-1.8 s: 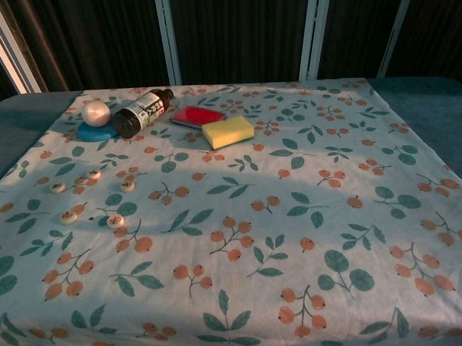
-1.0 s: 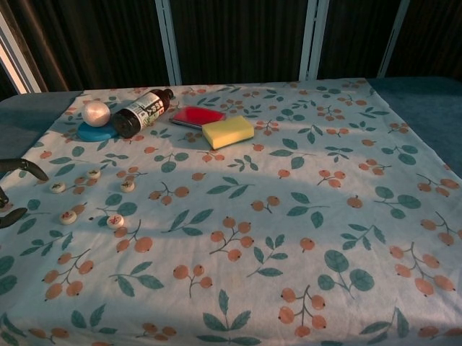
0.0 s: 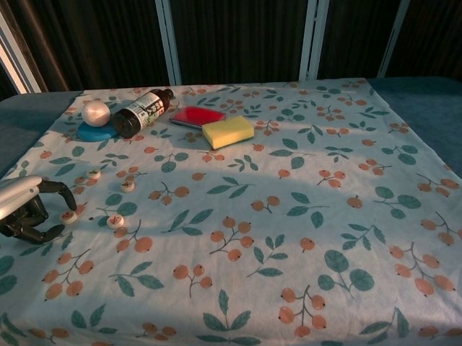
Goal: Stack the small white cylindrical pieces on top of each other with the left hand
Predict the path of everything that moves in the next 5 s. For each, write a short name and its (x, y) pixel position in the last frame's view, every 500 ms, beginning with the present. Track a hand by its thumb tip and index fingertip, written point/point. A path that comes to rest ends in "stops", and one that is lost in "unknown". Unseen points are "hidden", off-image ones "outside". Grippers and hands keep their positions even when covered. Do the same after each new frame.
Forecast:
small white cylindrical piece with red character: (68, 217) (68, 218) (82, 209) (113, 212) (116, 215) (113, 217) stops
left robot hand: (64, 227)/(74, 209) (66, 227)/(74, 211) (80, 217)/(88, 203) (110, 221)/(118, 205) (113, 223)/(122, 208) (107, 221)/(118, 204) (85, 199)/(99, 178) (51, 175)/(60, 158) (56, 190)/(63, 177) stops

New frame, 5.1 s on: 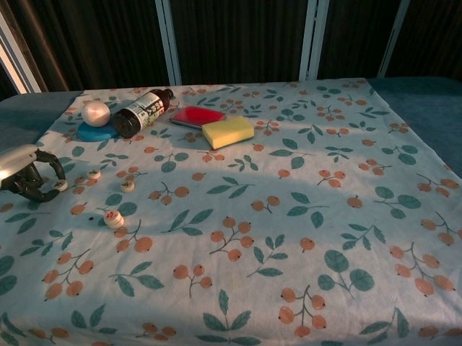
small white cylindrical piece with black character: (61, 185) (91, 189) (106, 198) (109, 207) (108, 211) stops
left robot hand: (58, 192)/(63, 180) (87, 196)/(93, 182) (103, 205)/(110, 191) (105, 215)/(114, 200) (104, 219)/(112, 204) (104, 219)/(114, 203) (94, 192)/(104, 177) (82, 165)/(91, 149) (92, 177)/(98, 163) (92, 180)/(96, 168) (91, 182)/(93, 170)

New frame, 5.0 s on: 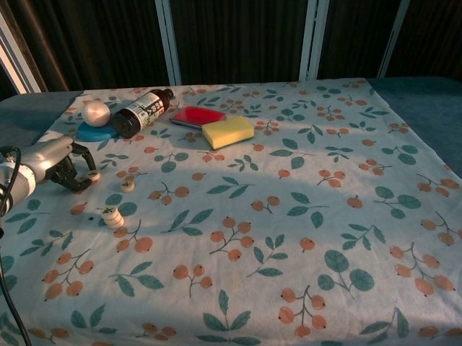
small white cylindrical piece with black character: (93, 175) (101, 168) (97, 185) (99, 202) (104, 201) (105, 205) stops
left robot hand: (91, 182)/(93, 170) (98, 175)/(102, 162) (93, 193)/(100, 178) (94, 210)/(103, 195) (100, 209)/(108, 194) (100, 213)/(108, 198) (100, 216)/(109, 201) (95, 185)/(105, 171) (104, 170)/(112, 158) (121, 182)/(128, 170) (124, 190)/(131, 179)

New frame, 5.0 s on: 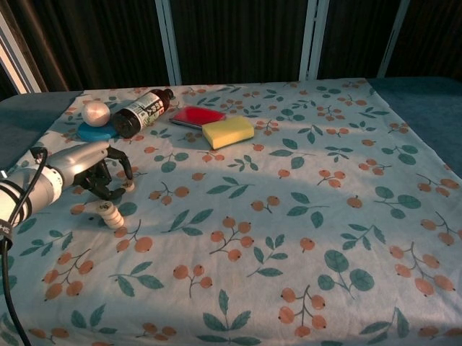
small white cylindrical piece with black character: (127, 186) (127, 186) (128, 187) (123, 174) (108, 186) (98, 198) (102, 199) stops
left robot hand: (124, 190)/(131, 179) (124, 192)/(130, 181) (126, 193)/(130, 181) (120, 181)/(126, 168) (104, 194)/(112, 179) (94, 206)/(102, 191) (98, 208)/(106, 192) (98, 209)/(107, 194) (97, 207)/(109, 192) (88, 207)/(101, 190) (83, 216)/(96, 199)

